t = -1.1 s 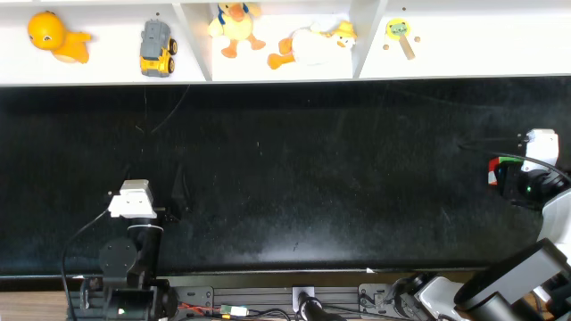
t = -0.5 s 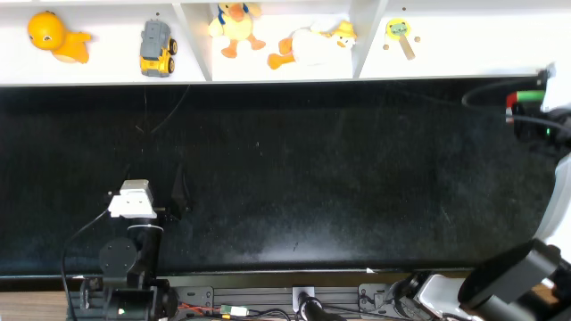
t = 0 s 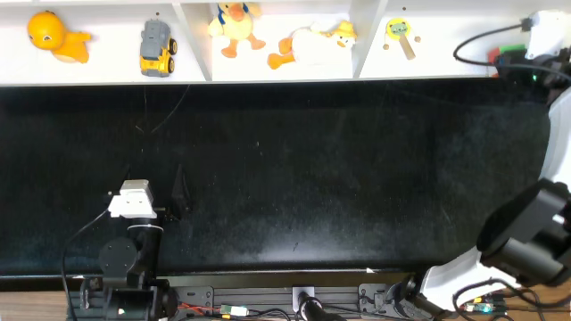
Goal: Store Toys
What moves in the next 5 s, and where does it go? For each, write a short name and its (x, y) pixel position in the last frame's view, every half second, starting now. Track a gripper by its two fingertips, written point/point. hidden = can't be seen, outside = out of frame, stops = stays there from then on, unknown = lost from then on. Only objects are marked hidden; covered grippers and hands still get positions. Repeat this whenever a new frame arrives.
multicoloured puzzle cube: (508, 62) (494, 45) (489, 41) stops
robot's right gripper: (498, 61)/(521, 57) (484, 42)/(507, 39) (472, 40)/(516, 37) (474, 46)/(518, 44) (453, 90)/(499, 87) (371, 91)/(417, 76) (367, 133)/(414, 128) (394, 151)/(441, 153) (402, 155)/(449, 158) (397, 157)/(445, 160) (397, 157)/(444, 160)

